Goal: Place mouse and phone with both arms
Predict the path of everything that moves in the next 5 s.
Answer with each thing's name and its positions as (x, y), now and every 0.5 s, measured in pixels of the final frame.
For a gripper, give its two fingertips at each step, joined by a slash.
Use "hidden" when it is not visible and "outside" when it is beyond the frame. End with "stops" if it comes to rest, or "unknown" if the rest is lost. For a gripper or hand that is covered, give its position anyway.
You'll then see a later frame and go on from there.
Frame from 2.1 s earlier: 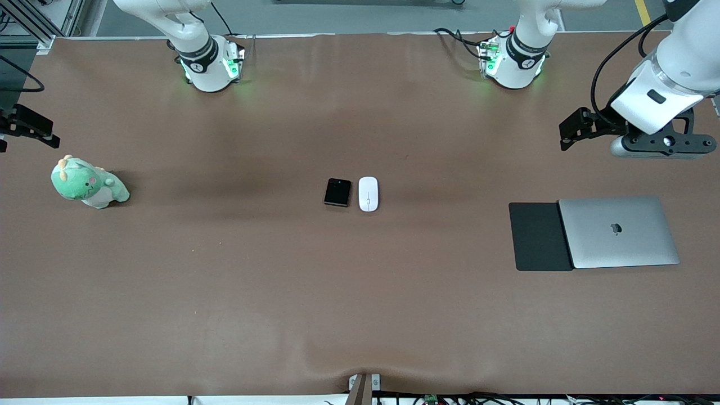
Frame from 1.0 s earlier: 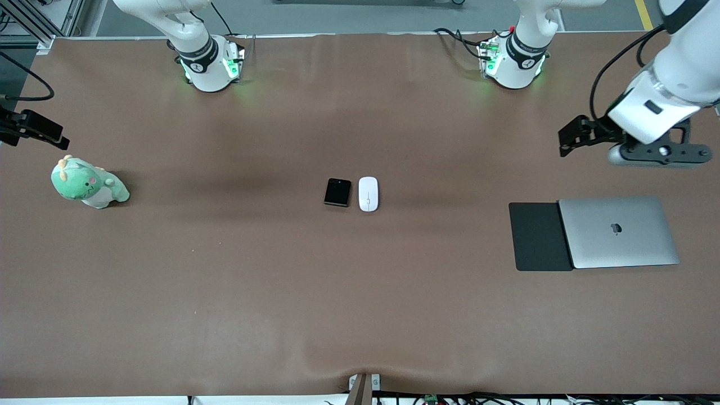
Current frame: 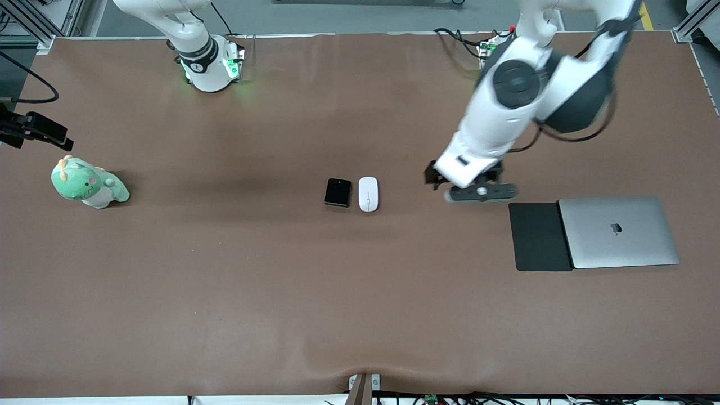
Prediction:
white computer mouse: (368, 194) (368, 194) (368, 194) (368, 194) (368, 194) (368, 194) (368, 195) (388, 200) (444, 209) (501, 215) (534, 218)
robot's left gripper: (435, 187)/(473, 185) (397, 197)/(431, 193) (377, 193)/(408, 190) (356, 189)/(385, 186) (354, 191)/(382, 188) (358, 194)/(385, 190) (360, 196)/(379, 192) (375, 201)/(393, 197) (430, 206)/(449, 203) (493, 216)/(513, 214) (523, 218)/(543, 217)
robot's right gripper: (23, 144)/(69, 147) (23, 144)/(69, 147) (23, 145)/(69, 147) (23, 145)/(69, 147) (23, 145)/(69, 147) (28, 146)/(74, 148) (69, 154)/(112, 150) (152, 163)/(194, 161) (219, 170)/(258, 165) (289, 174)/(323, 171) (329, 179)/(359, 179)

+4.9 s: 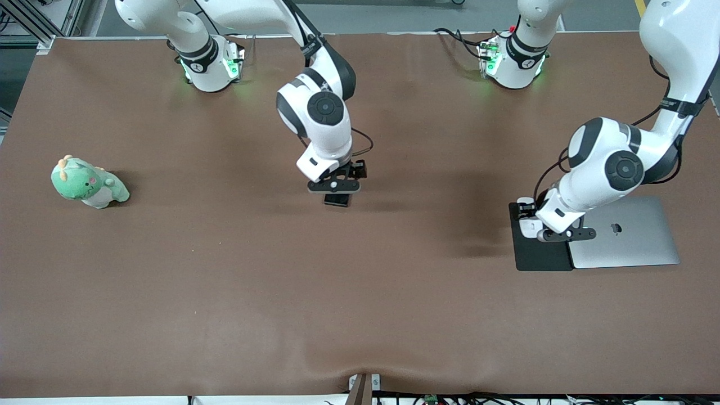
white computer mouse: (529, 217) (549, 219) (548, 224) stops
black phone: (338, 192) (338, 192) (338, 192) (338, 193) (339, 193) (336, 197) (275, 203) (209, 209) (142, 216) (137, 204) (147, 199)
robot's left gripper: (517, 217)/(537, 217) (537, 219)/(557, 219) (539, 225)/(557, 225) (537, 226)/(555, 227) (536, 226)/(557, 227) (534, 231)/(563, 234) (542, 233)/(575, 236) (549, 231)/(585, 232) (563, 220)/(604, 219) (576, 203)/(620, 205) (597, 171)/(646, 175)
robot's right gripper: (324, 181)/(355, 181) (330, 176)/(359, 177) (326, 182)/(354, 182) (327, 184)/(355, 185) (328, 185)/(355, 185) (327, 187)/(350, 188) (298, 190)/(324, 194) (225, 206)/(253, 209) (131, 203)/(159, 204) (123, 187)/(147, 188) (138, 187)/(161, 189)

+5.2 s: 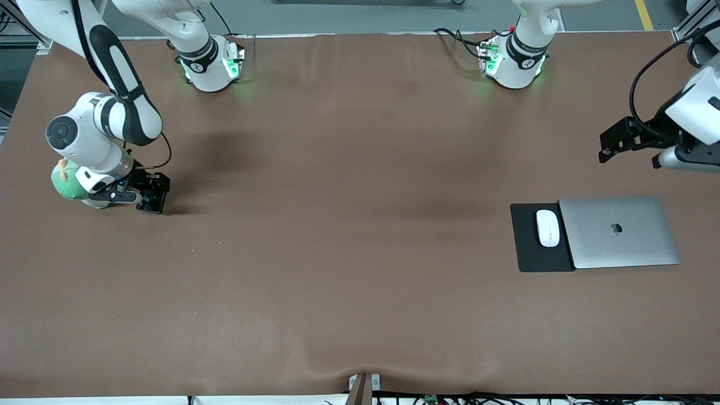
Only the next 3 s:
robot's left gripper: (601, 160)/(650, 165) (591, 150)/(638, 155) (594, 151)/(643, 156) stops
robot's right gripper: (142, 188)/(165, 189) (143, 189)/(166, 188) (138, 190)/(166, 189) (107, 190)/(137, 189) (50, 168)/(89, 170) (33, 162)/(77, 166) (35, 163)/(78, 166)

